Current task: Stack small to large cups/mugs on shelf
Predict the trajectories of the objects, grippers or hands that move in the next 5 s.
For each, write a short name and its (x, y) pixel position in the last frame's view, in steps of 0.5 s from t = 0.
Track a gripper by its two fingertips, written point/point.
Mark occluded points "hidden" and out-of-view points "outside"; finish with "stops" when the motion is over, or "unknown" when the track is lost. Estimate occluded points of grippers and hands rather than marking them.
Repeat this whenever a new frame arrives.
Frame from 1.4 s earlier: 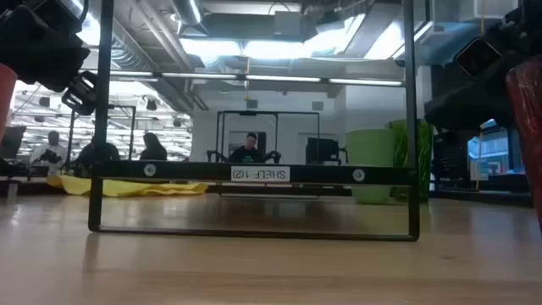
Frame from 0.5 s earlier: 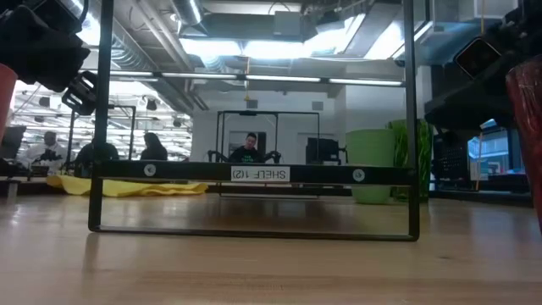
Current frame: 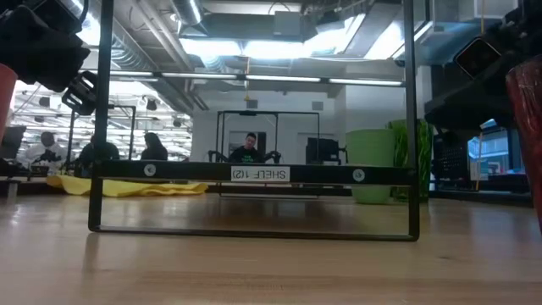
robot's left gripper: (88, 49)/(82, 43) (88, 48)/(83, 43) (88, 49)/(82, 43) (88, 48)/(83, 43) (88, 49)/(83, 43) (96, 50)/(91, 45) outside outside outside (137, 23)/(135, 18) (138, 28)/(137, 24)
robot's right gripper: (446, 103)/(427, 117) (446, 103)/(427, 117) (446, 103)/(427, 117) (446, 103)/(427, 117) (446, 103)/(427, 117) (432, 76)/(415, 90) outside outside outside (446, 42)/(461, 47) (412, 57)/(424, 64)

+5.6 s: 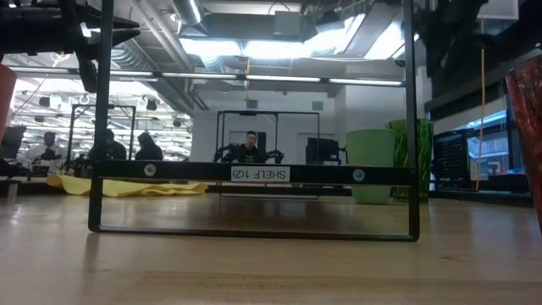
translucent green faceted cup: (410, 161) (410, 161) (410, 161) (409, 161) (406, 152) (387, 106) (345, 55) (298, 90) (279, 116) (278, 121) (284, 126)
robot's left gripper: (139, 33)/(139, 29) (140, 35)/(139, 30) (140, 37)/(140, 33) (141, 38)/(140, 34) (141, 38)/(140, 34) (141, 40)/(140, 35) (141, 43)/(140, 38) (141, 43)/(140, 39) (142, 48)/(141, 44) stops
robot's right gripper: (428, 81)/(441, 84) (418, 113)/(429, 115) (414, 122)/(425, 125) (424, 141)/(435, 143) (422, 141)/(423, 141) (402, 84)/(402, 84) (359, 37)/(359, 37) (307, 70)/(308, 70) (293, 108)/(294, 109) stops

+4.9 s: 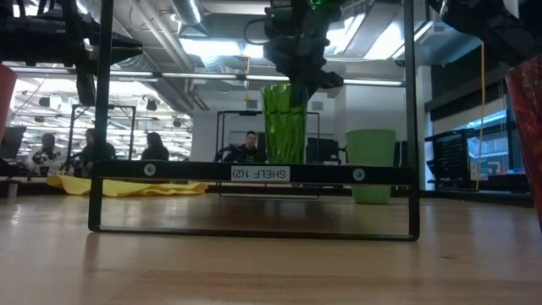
robot's right gripper: (296, 107)/(299, 109) (294, 107)/(297, 109) (289, 94)/(293, 97) (296, 91)/(303, 95) (328, 51)/(334, 55) (369, 102)/(375, 107) (375, 128)/(385, 135) (367, 136)/(377, 142) (373, 126)/(382, 130) (379, 143)/(389, 147) (380, 142)/(381, 143)

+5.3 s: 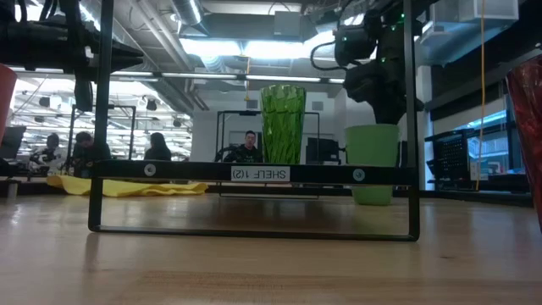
opaque light green cup: (373, 164) (341, 130) (299, 99) (285, 122) (281, 125) (285, 126) stops
robot's right gripper: (382, 140)/(383, 140) (354, 71)/(354, 71) (316, 81)/(317, 81) (301, 100)/(302, 100) (299, 101)/(302, 103) (300, 101)/(303, 104) (293, 66)/(296, 69) (366, 32)/(368, 36) (457, 26)/(459, 34) (531, 8)/(533, 37) outside

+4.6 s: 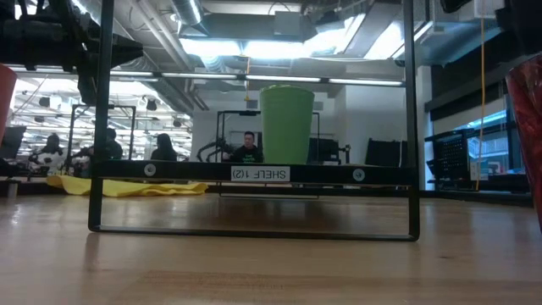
translucent red faceted cup: (532, 140) (532, 140) (513, 122) (484, 95) (455, 69) (374, 76) (293, 83) (294, 101) (292, 111) (291, 115) (286, 116)
robot's right gripper: outside outside outside outside (478, 63)/(478, 63) (362, 74)/(363, 75) (321, 79)/(322, 80) (320, 88)/(322, 89) (316, 100)/(320, 102) (316, 103)/(319, 105) (306, 95)/(314, 99)

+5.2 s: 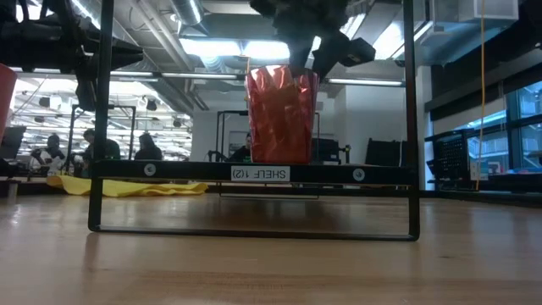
robot's left gripper: (143, 57)/(143, 52) (135, 4)/outside outside outside outside outside outside (3, 54)/outside outside outside (19, 121)/(17, 119)
robot's right gripper: (296, 83)/(310, 90) (280, 4)/(291, 13) outside outside outside outside outside outside outside outside outside

